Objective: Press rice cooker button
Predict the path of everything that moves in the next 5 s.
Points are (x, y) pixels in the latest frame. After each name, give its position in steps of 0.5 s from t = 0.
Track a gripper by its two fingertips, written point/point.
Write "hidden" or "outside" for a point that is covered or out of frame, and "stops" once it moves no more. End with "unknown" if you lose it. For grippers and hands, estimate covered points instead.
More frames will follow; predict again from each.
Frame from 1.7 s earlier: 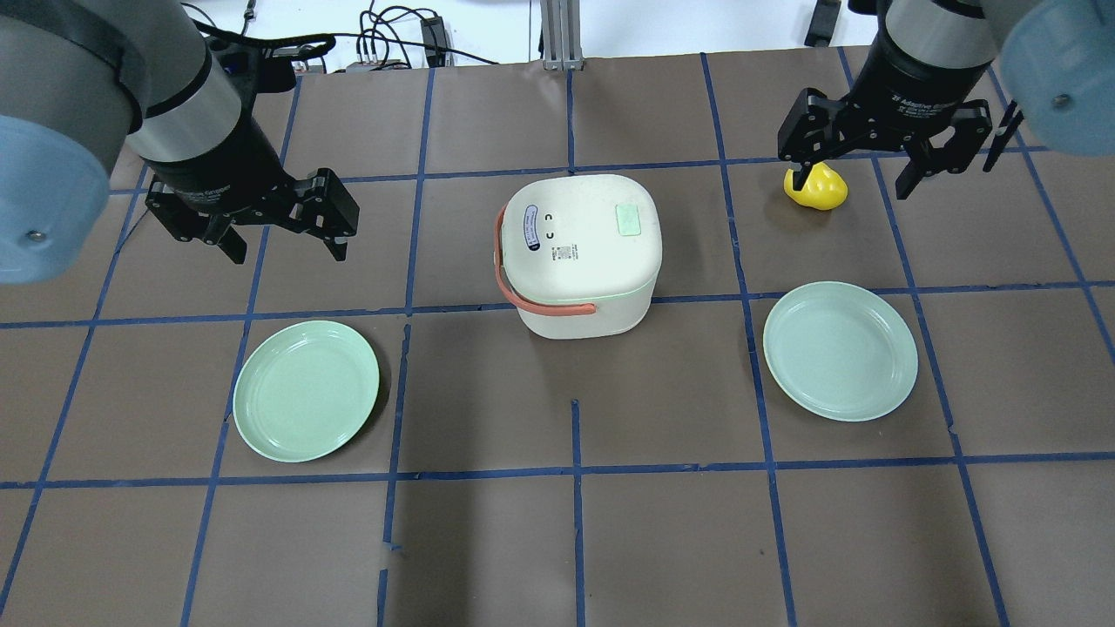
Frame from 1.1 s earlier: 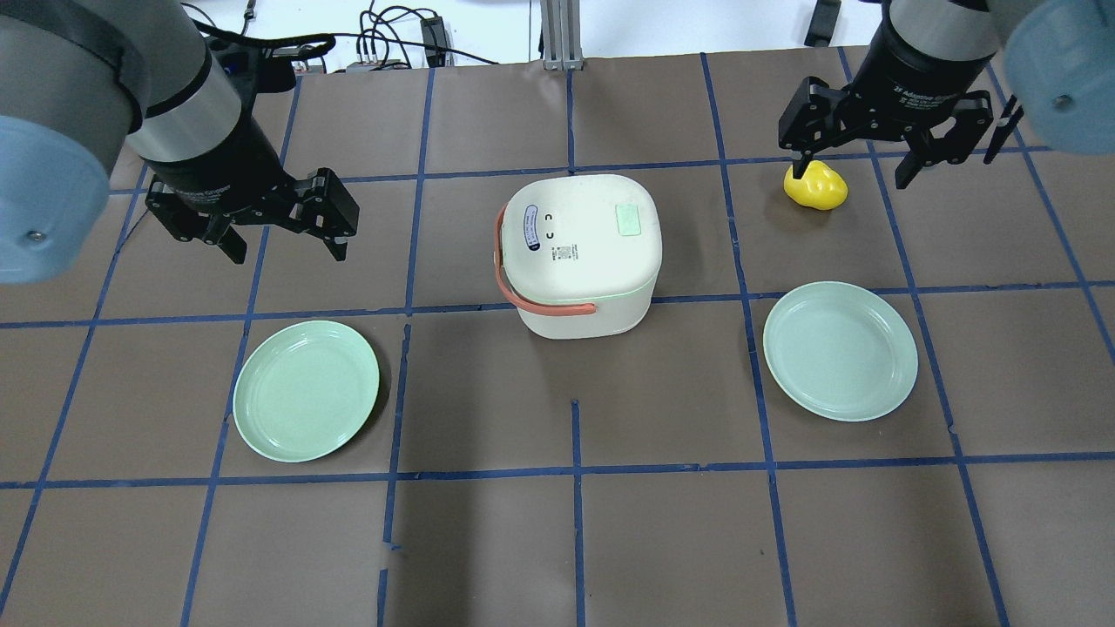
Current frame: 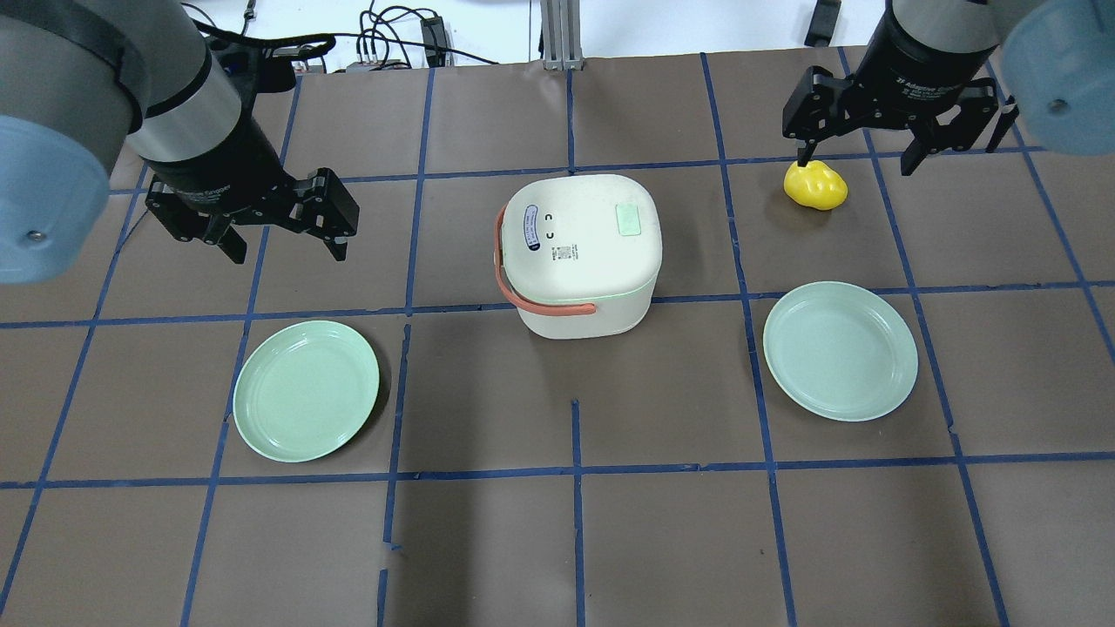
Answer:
robot's right gripper: (806, 157)/(901, 165) (804, 144)/(898, 152) (800, 140)/(894, 149) (799, 127)/(890, 137) (773, 125)/(857, 137) (775, 134)/(844, 143) (777, 155)/(785, 156) (720, 171)/(720, 171) (679, 185)/(680, 185) (667, 193)/(667, 193) (651, 189)/(651, 189)

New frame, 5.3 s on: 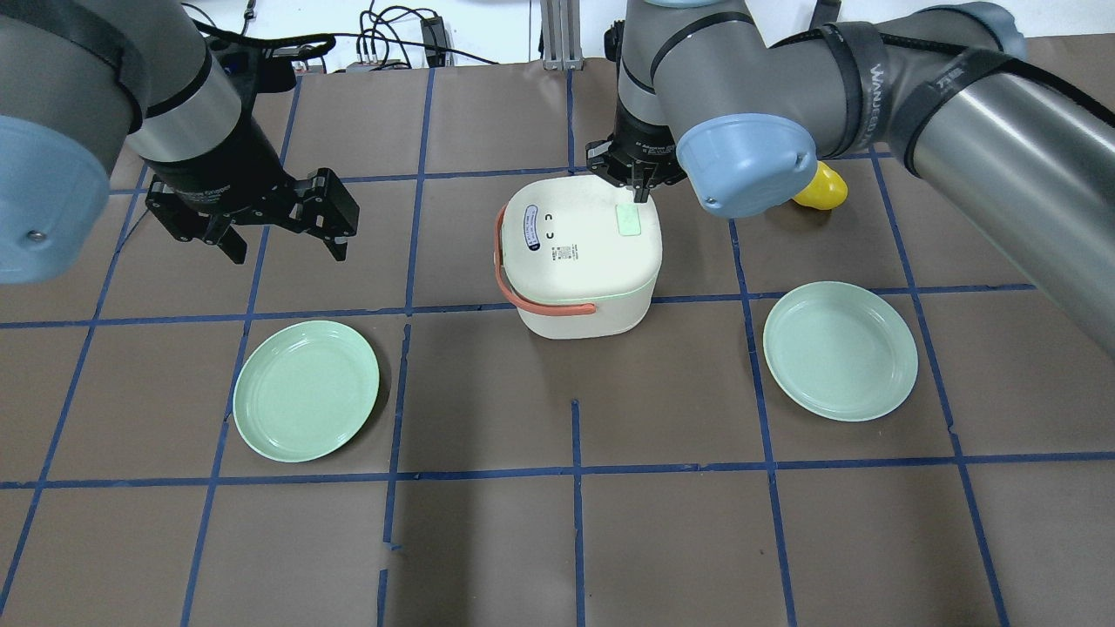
white rice cooker lid: (582, 237) (582, 237) (582, 237) (583, 237) (579, 231) (572, 220) (565, 209) (504, 195) stops
robot's right gripper: (642, 194)/(643, 194) (634, 205)/(634, 205) (632, 214)/(633, 214) (631, 217)/(631, 217) (631, 217)/(631, 217) (627, 202)/(627, 202) (650, 170)/(654, 170) (677, 124)/(728, 127) (734, 89)/(821, 100) (774, 110)/(862, 114) (767, 138)/(854, 143)

